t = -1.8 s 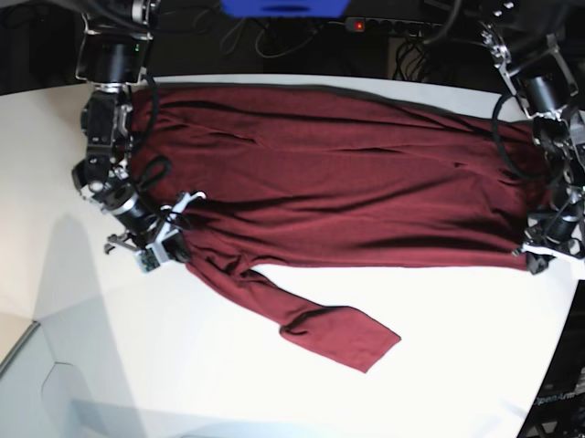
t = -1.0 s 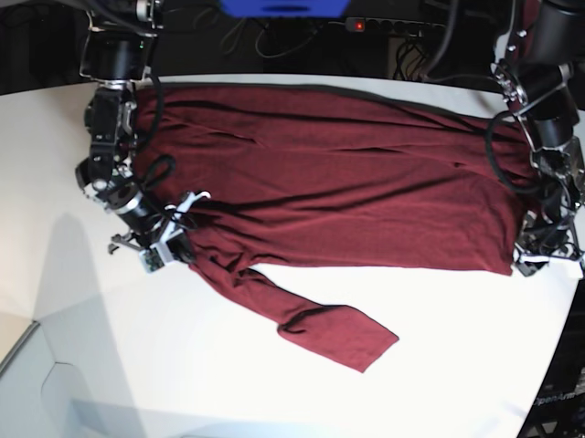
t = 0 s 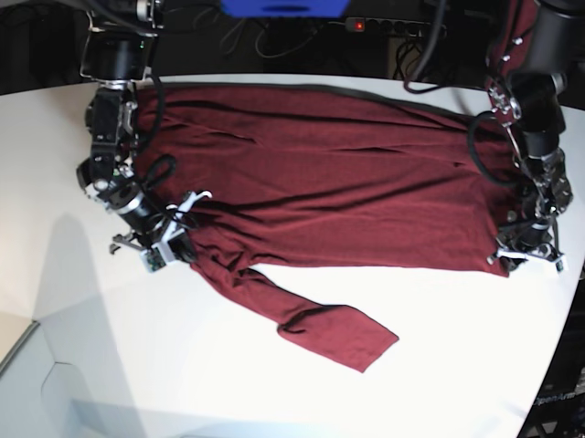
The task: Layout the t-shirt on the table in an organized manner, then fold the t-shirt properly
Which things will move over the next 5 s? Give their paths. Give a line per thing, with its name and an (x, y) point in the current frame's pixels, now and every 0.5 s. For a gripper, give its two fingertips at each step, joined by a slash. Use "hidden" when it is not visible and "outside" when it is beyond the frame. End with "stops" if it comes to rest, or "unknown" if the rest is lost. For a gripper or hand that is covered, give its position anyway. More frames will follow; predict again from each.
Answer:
dark red t-shirt: (330, 194) (329, 194) (328, 194) (329, 189) (324, 180) (317, 171) (312, 168) (309, 164) (305, 159) (301, 157) (301, 158)
robot's left gripper: (516, 265)/(506, 272) (511, 266)/(498, 273) (500, 270)/(498, 271) (525, 269)/(523, 270) (553, 249)/(552, 250) (540, 214)/(539, 215) (529, 205)/(528, 206) stops
robot's right gripper: (193, 261)/(191, 262) (193, 260)/(191, 261) (190, 270)/(187, 272) (178, 273)/(176, 274) (173, 243)/(170, 244) (165, 236)/(162, 237) (165, 231)/(162, 232) (159, 221)/(157, 222) (167, 193)/(165, 195) (165, 167)/(163, 168) (174, 164)/(167, 167)

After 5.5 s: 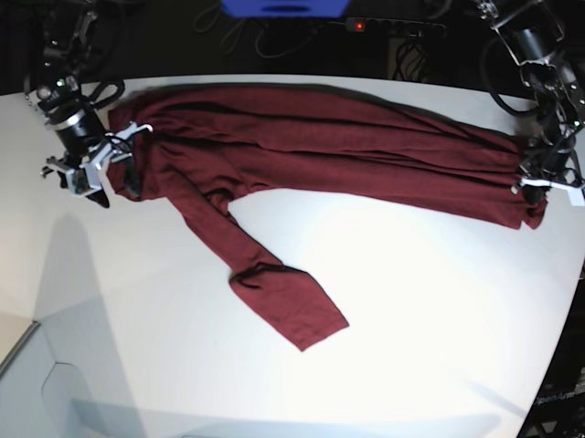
dark red t-shirt: (300, 159) (300, 159) (300, 159) (300, 159) (300, 159) (300, 159) (307, 157) (321, 157) (324, 157) stops
robot's left gripper: (531, 202)/(530, 203) (531, 202)/(530, 203) (532, 196)/(531, 197) (533, 193)/(531, 194) (531, 193)/(530, 194) (531, 193)/(530, 194) (529, 193)/(528, 194) (528, 193)/(527, 194) (528, 190)/(527, 191) (533, 189)/(517, 199) (517, 256)/(497, 264)
robot's right gripper: (137, 196)/(110, 205) (209, 246)/(183, 258) (261, 250)/(239, 263) (255, 274)/(233, 287) (255, 267)/(234, 276) (248, 269)/(246, 270) (296, 283)/(295, 285) (395, 186)/(394, 188) (401, 141)/(396, 152) (373, 151)/(357, 183) (312, 170)/(290, 196)

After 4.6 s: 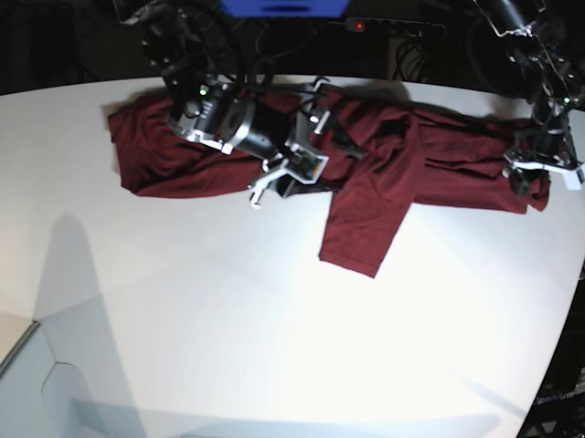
robot's left gripper: (532, 186)/(515, 197) (482, 283)/(462, 289) (369, 278)/(346, 279) (365, 261)/(340, 257) (357, 255)/(356, 255) (410, 301)/(410, 301) (505, 257)/(504, 257) (572, 212)/(572, 212) (569, 198)/(569, 198) (560, 177)/(545, 189) (580, 178)/(557, 196)
robot's right gripper: (361, 156)/(343, 186) (287, 184)/(264, 207) (217, 206)/(190, 223) (219, 207)/(192, 224) (219, 206)/(192, 223) (219, 206)/(192, 223) (221, 199)/(194, 216) (234, 194)/(207, 211) (236, 189)/(209, 207) stops

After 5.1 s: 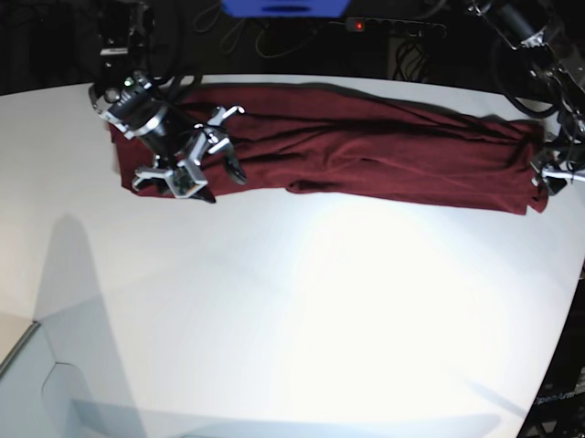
dark red t-shirt: (329, 146) (329, 146) (329, 146) (331, 148) (344, 150) (351, 151) (330, 150) (317, 149) (309, 149) stops
robot's left gripper: (574, 174)/(550, 193) (565, 185)/(531, 192) (546, 181)/(514, 187) (537, 182)/(519, 187) (534, 189)/(529, 191) (562, 204)/(556, 205) (516, 202)/(509, 202) (408, 187)/(400, 184) (369, 187)/(361, 184) (362, 179)/(355, 175) (352, 175)/(332, 163)

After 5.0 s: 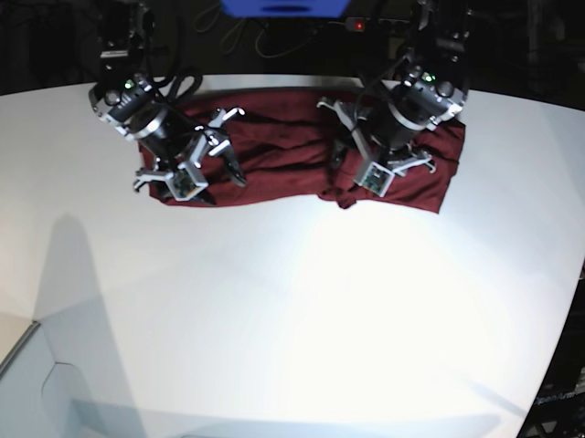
dark red t-shirt: (304, 149) (304, 149) (304, 149) (304, 149) (305, 149) (307, 149) (310, 149) (332, 154) (363, 157) (378, 156) (384, 156)
robot's left gripper: (352, 175)/(332, 163) (353, 191)/(331, 179) (445, 198)/(424, 194) (479, 201)/(459, 201) (481, 198)/(461, 197) (479, 182)/(460, 181) (494, 179)/(475, 179) (497, 169)/(477, 168) (541, 152)/(522, 154) (523, 137)/(504, 140) (512, 134)/(494, 137)
robot's right gripper: (243, 185)/(216, 204) (242, 186)/(216, 204) (231, 197)/(202, 214) (184, 176)/(145, 191) (176, 151)/(138, 163) (184, 154)/(149, 164) (181, 159)/(178, 159) (208, 199)/(204, 201) (347, 189)/(344, 193) (434, 157)/(433, 161) (445, 173)/(444, 177)

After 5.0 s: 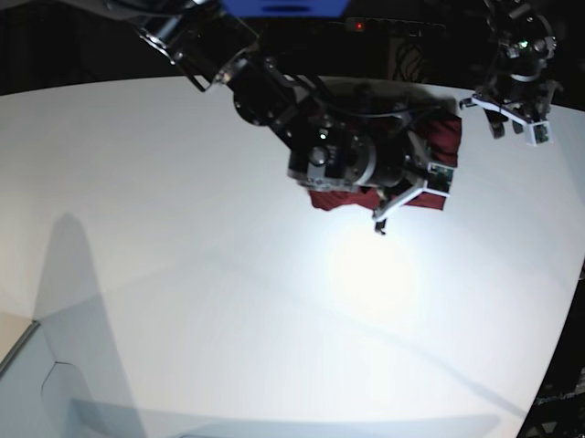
dark red t-shirt: (384, 156) (393, 153) (388, 153) (388, 153) (388, 153) (388, 153) (365, 154) (356, 153) (356, 155) (357, 158) (358, 161)
robot's left gripper: (512, 134)/(494, 137) (481, 119)/(462, 120) (480, 122)/(461, 123) (474, 115)/(455, 115) (529, 133)/(510, 134) (511, 158)/(493, 161) (453, 156)/(434, 154) (451, 145)/(432, 142) (456, 147)/(437, 143) (430, 147)/(411, 142) (432, 142)/(412, 136)
robot's right gripper: (445, 173)/(444, 177) (470, 151)/(469, 155) (481, 149)/(479, 161) (467, 201)/(460, 217) (447, 151)/(432, 179) (434, 130)/(420, 155) (418, 127)/(404, 152) (403, 144)/(399, 151) (415, 171)/(414, 175) (470, 179)/(469, 183) (468, 168)/(467, 172)

